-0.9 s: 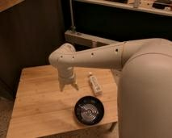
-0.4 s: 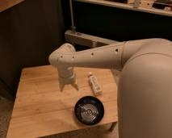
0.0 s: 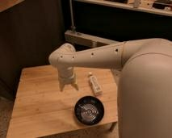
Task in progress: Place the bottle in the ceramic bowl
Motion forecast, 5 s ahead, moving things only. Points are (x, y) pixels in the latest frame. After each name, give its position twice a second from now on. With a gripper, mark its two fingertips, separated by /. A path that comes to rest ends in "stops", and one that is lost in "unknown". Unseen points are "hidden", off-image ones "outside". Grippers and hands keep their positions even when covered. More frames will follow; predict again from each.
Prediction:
robot's right gripper: (61, 90)/(77, 88) (61, 90)/(77, 88) (61, 90)/(77, 88) (61, 90)/(77, 88) (61, 90)/(78, 88) (67, 79)/(82, 76) (73, 71)/(87, 67) (80, 70)/(93, 66) (84, 74)/(96, 70) (86, 76)/(98, 72) (88, 79)/(100, 76)

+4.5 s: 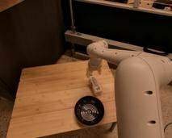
small white bottle: (95, 84) (95, 84) (95, 85) (94, 84) (92, 81) (90, 79) (89, 82) (89, 101) (90, 102) (90, 103) (90, 104)
robot's right gripper: (86, 76)/(98, 72) (88, 79)/(100, 76) (87, 81)/(99, 78) (89, 82)/(94, 80) (89, 80)/(90, 80) (88, 75)/(89, 75) (87, 77)/(88, 76) (87, 94)/(88, 94) (84, 100)/(90, 96) (78, 102)/(93, 92) (78, 102)/(94, 92)

